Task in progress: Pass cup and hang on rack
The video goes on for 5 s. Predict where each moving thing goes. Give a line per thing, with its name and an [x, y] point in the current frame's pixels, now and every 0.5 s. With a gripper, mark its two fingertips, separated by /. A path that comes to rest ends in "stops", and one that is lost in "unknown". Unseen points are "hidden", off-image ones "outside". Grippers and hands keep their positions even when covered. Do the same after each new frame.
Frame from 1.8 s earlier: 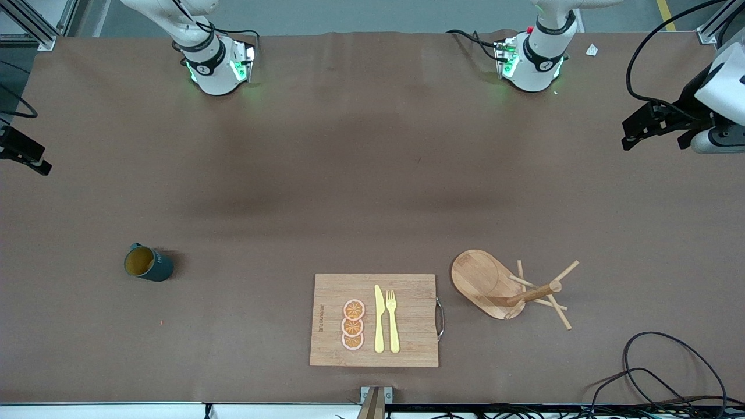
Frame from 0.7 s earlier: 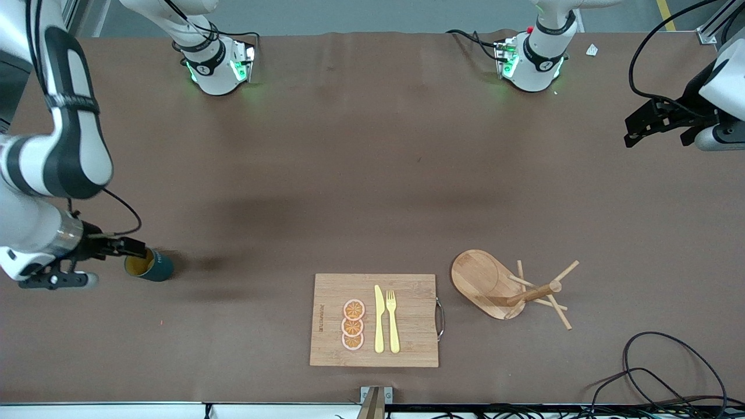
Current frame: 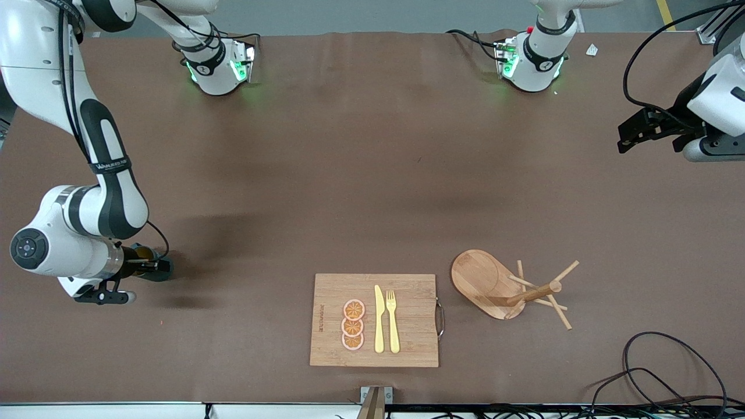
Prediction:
dark teal cup: [149, 263] [183, 269] [217, 276] [370, 248] [419, 232] [438, 225] stops
robot's left gripper: [621, 149]/[672, 148] [622, 152]/[672, 151] [618, 160]/[668, 159] [618, 160]/[668, 159] [617, 160]/[667, 159] [605, 160]/[654, 161] [564, 169]/[612, 173] [474, 188]/[518, 186] [404, 206]/[437, 193] [397, 216]/[423, 196] [406, 226]/[428, 207]
robot's right gripper: [141, 267]/[166, 268] [153, 268]/[155, 268] [215, 274]/[217, 274] [385, 240]/[386, 241] [439, 216]/[441, 216] [433, 221]/[448, 222] [383, 228]/[419, 233] [216, 274]/[256, 277] [80, 275]/[123, 277] [49, 232]/[92, 233] [41, 219]/[86, 220]

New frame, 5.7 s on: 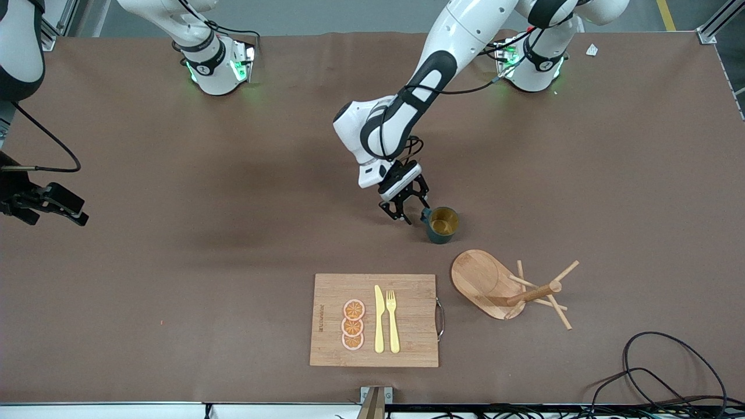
dark teal cup: [440, 225] [440, 225] [438, 229] [436, 237] [449, 245] [465, 254] [476, 263] [486, 269] [496, 274] [503, 278] [507, 280]
robot's left gripper: [410, 222]/[426, 208] [418, 224]/[428, 215] [421, 224]/[425, 220] [407, 233]/[413, 228] [429, 233]/[435, 228] [451, 243]/[455, 236] [479, 262]/[481, 254] [489, 271]/[490, 263] [503, 279]/[504, 271] [507, 282]/[507, 274] [513, 285]/[513, 277]
robot's right gripper: [37, 220]/[82, 221] [18, 217]/[65, 219] [28, 183]/[73, 185] [19, 178]/[66, 180] [23, 180]/[73, 182] [23, 180]/[73, 182] [22, 180]/[72, 182] [22, 180]/[72, 182] [25, 180]/[75, 182] [23, 189]/[74, 190] [28, 183]/[77, 188]

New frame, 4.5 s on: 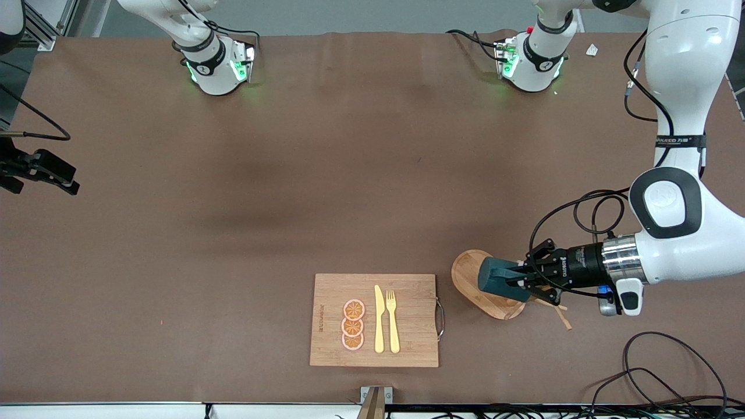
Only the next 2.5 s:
robot's left gripper: [507, 282]/[507, 274] [513, 285]/[513, 277] [518, 293]/[516, 274] [531, 294]/[529, 254] [553, 249]/[567, 221] [596, 194]/[639, 185]

